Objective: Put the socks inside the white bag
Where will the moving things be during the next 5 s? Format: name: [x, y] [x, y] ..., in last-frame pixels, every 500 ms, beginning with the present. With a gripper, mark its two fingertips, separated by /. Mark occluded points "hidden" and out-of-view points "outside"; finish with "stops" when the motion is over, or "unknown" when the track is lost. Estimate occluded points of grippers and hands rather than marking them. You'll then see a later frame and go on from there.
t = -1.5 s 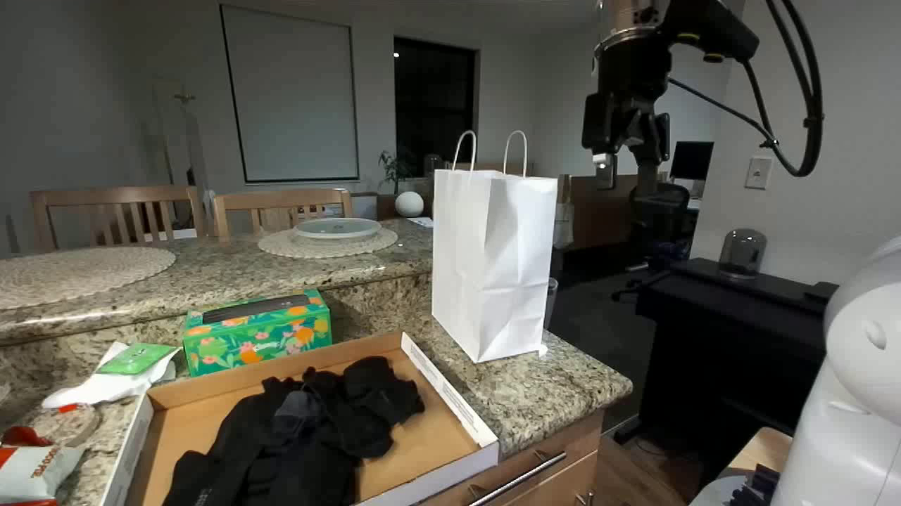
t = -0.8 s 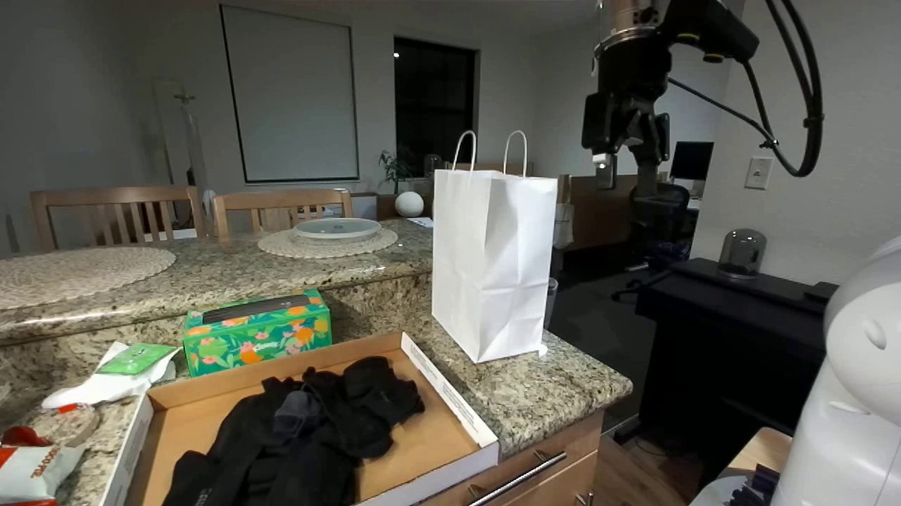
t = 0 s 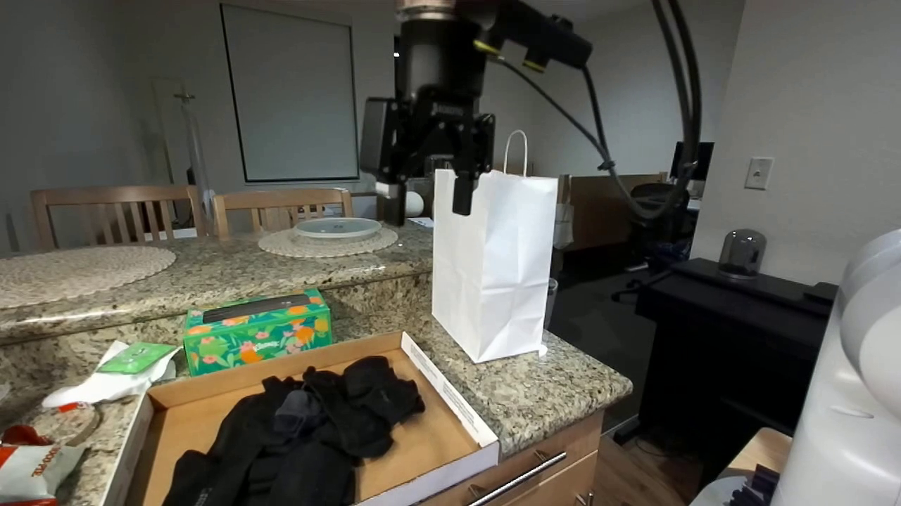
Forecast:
black and grey sock bundle: [286, 417] [286, 417] [286, 417] [286, 417] [286, 418] [288, 419] [290, 421] [287, 417] [273, 404] [276, 339] [282, 235]
gripper: [461, 215]/[400, 225] [453, 216]/[391, 226] [391, 212]/[329, 233] [350, 301]/[294, 338] [335, 384]/[269, 424] [349, 402]/[286, 429] [339, 426]/[299, 443] [324, 428]/[312, 433] [313, 393]/[302, 398] [304, 320]/[292, 325] [311, 196]/[298, 197]

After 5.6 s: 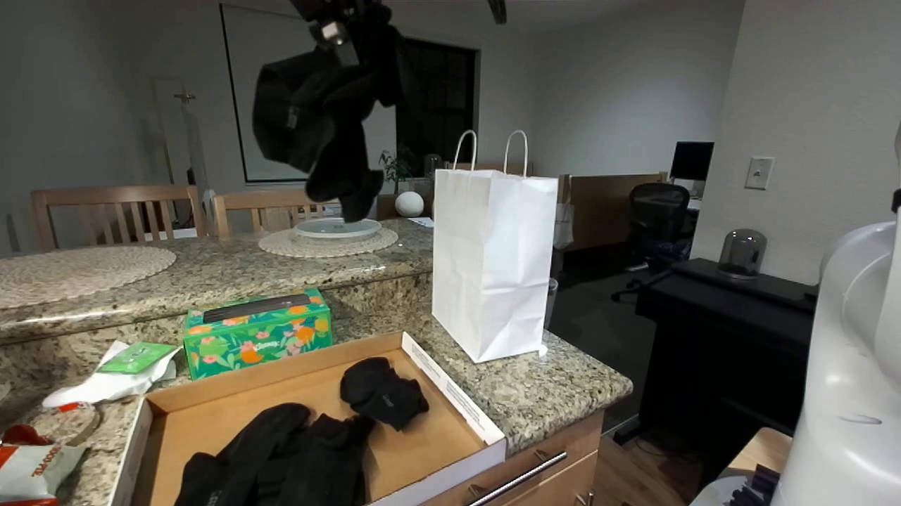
black and grey sock bundle: [334, 121] [433, 43] [478, 20] [475, 42] [465, 83] [472, 131] [490, 157] hidden hidden hidden hidden
gripper: [367, 75]/[358, 75] outside outside [501, 22]/[497, 21] [485, 63]/[480, 62] [497, 119]/[492, 118] [510, 149]/[505, 148] [519, 147]/[499, 143] [526, 126]/[491, 118] [467, 47]/[429, 36] [362, 127]/[295, 125]

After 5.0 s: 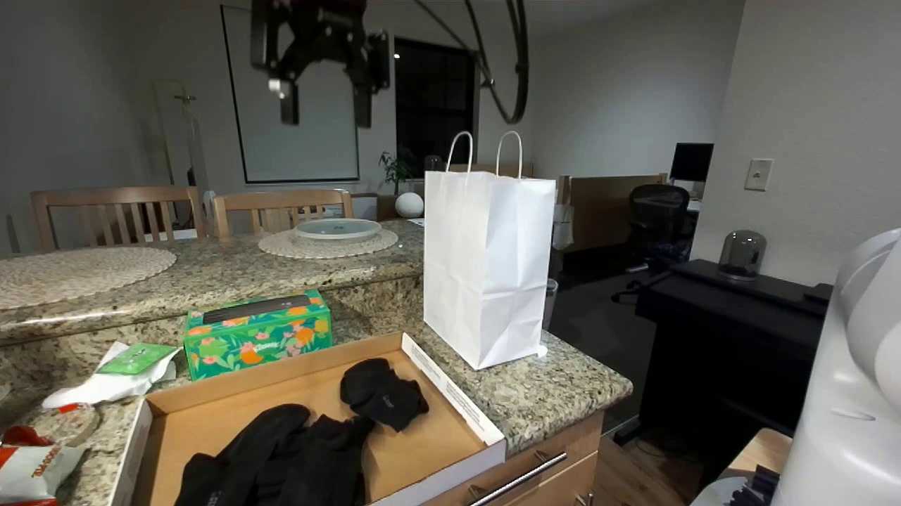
black sock bundle: [314, 467] [314, 467] [314, 467] [314, 467] [312, 465] [306, 460] [286, 356] [339, 177] [423, 99] [516, 77] hidden
gripper: [362, 127]/[295, 125] [342, 311]/[268, 334] [344, 414]/[269, 452] [363, 447]/[298, 490] [346, 459]/[310, 478] [330, 453]/[319, 459] [302, 341]/[291, 345] [358, 148]/[349, 150] [448, 26]/[441, 26] [545, 48]/[541, 48] [524, 102]/[520, 102]

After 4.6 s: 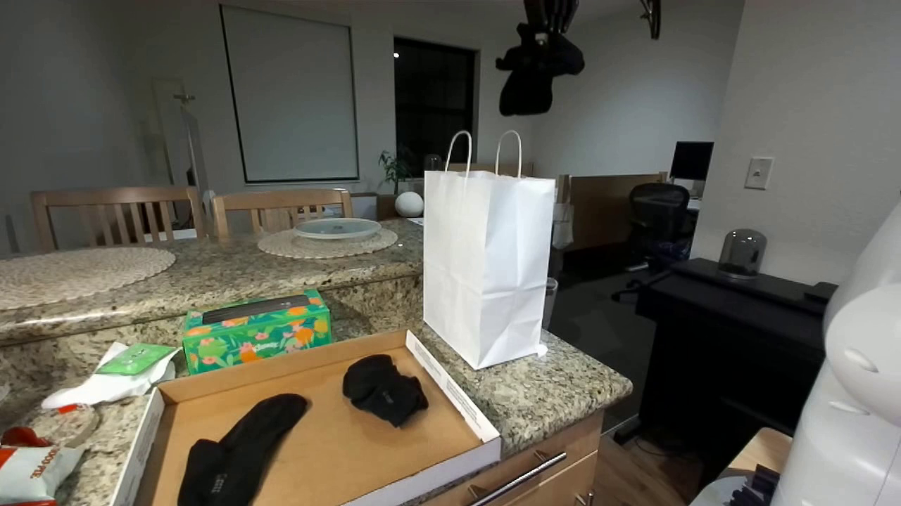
crumpled black sock: [384, 389] [384, 389] [384, 389] [384, 389] [384, 389] [384, 389] [384, 389] [384, 389] [379, 391] [370, 394] [370, 318]
gripper: [547, 64]/[543, 63] [519, 104]/[516, 104] [514, 103]/[502, 104] [484, 51]/[450, 47] [364, 96]/[302, 91] [397, 252]/[334, 263] [402, 346]/[341, 355] [411, 383]/[354, 394] [407, 406]/[367, 414] [390, 415]/[378, 418] [387, 376]/[378, 378]

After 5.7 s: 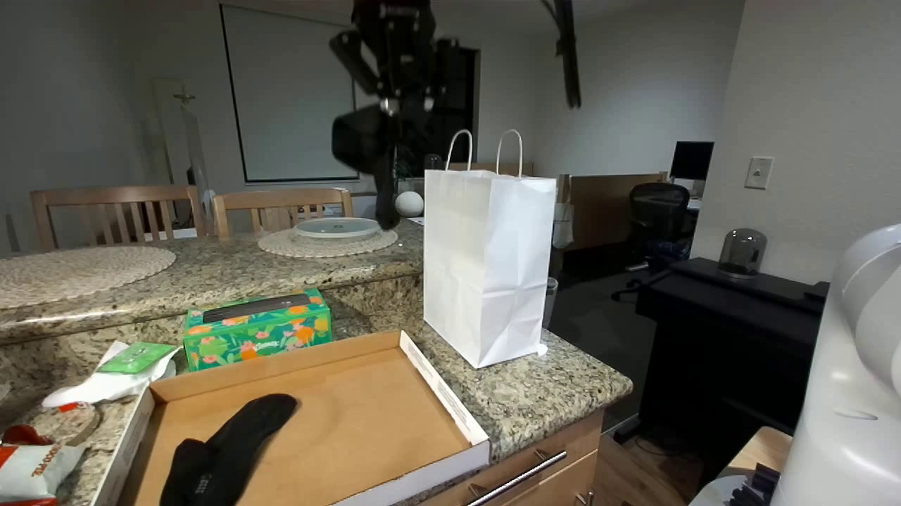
crumpled black sock: [374, 150] [448, 49] [483, 60] hidden hidden hidden hidden hidden hidden hidden hidden
gripper: [416, 133]/[406, 135] outside [527, 31]/[522, 31] [512, 105]/[508, 105] [507, 90]/[491, 91] [417, 29]/[373, 18] [311, 146]/[236, 148] [255, 331]/[167, 357] [266, 422]/[186, 454] [277, 438]/[204, 471] [261, 448]/[221, 466]

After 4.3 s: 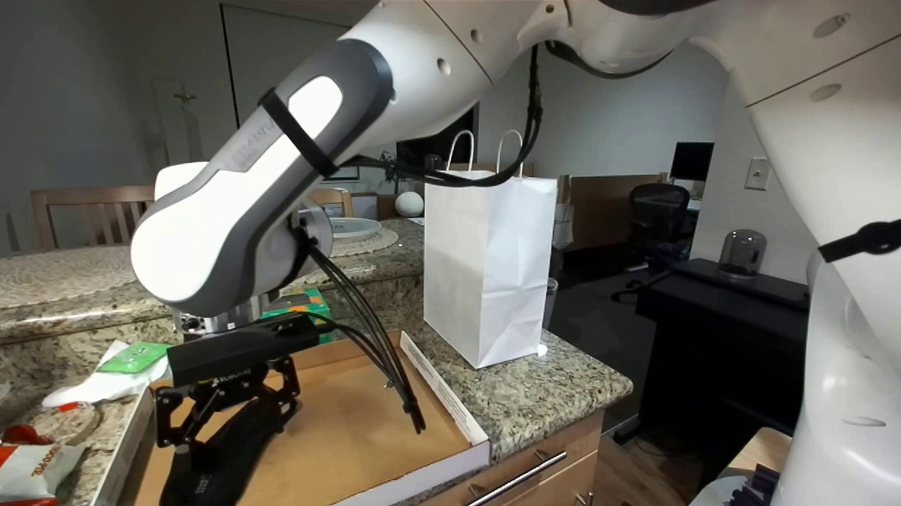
black sock with logo: [225, 453] [227, 455] [240, 439] [255, 415] [277, 322] [361, 196] [446, 71] [492, 56] [487, 98] [484, 135] [483, 161]
gripper: [276, 431]/[201, 464] [267, 447]/[215, 471] [256, 445]/[243, 451] [268, 411]/[263, 413] [295, 315]/[290, 318] [373, 193]/[369, 194] [453, 68]/[451, 68] [499, 60]/[498, 60] [493, 107]/[491, 107] [485, 109]/[474, 103] [479, 80]/[448, 60]

